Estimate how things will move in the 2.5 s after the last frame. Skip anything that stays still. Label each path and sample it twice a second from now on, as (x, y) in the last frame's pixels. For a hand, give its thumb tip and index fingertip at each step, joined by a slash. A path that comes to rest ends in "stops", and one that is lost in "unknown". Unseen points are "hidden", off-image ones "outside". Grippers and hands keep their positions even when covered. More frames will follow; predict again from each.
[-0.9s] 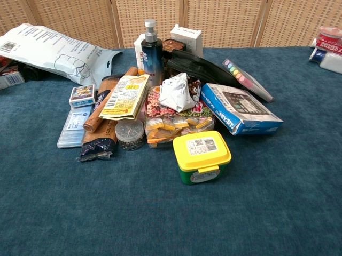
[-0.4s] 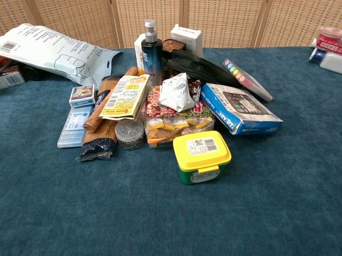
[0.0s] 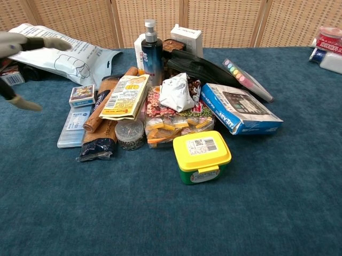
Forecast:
yellow and white food packet: (126, 97) (126, 97) (128, 96) (119, 92) (100, 63) (81, 22)
robot hand: (41, 108)/(71, 47) (88, 114)/(118, 61) (115, 118)/(145, 70) (114, 106)/(134, 69) (102, 71)/(118, 44) (86, 30)/(104, 7)

